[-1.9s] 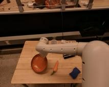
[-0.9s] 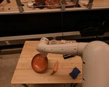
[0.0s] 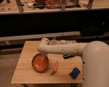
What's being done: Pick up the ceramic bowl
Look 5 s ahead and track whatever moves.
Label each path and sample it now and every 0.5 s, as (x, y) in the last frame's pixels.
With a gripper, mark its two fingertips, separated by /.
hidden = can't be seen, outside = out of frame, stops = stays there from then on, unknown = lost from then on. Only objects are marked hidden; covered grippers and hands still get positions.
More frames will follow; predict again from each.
reddish-brown ceramic bowl: (40, 63) (41, 62) (41, 62) (41, 62) (42, 63) (42, 63) (43, 63) (43, 63) stops

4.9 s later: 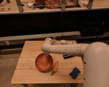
reddish-brown ceramic bowl: (44, 63) (44, 62) (44, 62) (44, 62) (45, 62) (45, 61) (45, 61) (45, 61) (45, 61) stops
robot's right gripper: (47, 54)/(47, 55) (47, 54)/(46, 54) (46, 53)/(46, 54) (46, 53)/(46, 54) (46, 53)/(46, 53) (46, 53)/(46, 53) (46, 52)/(46, 53) stops

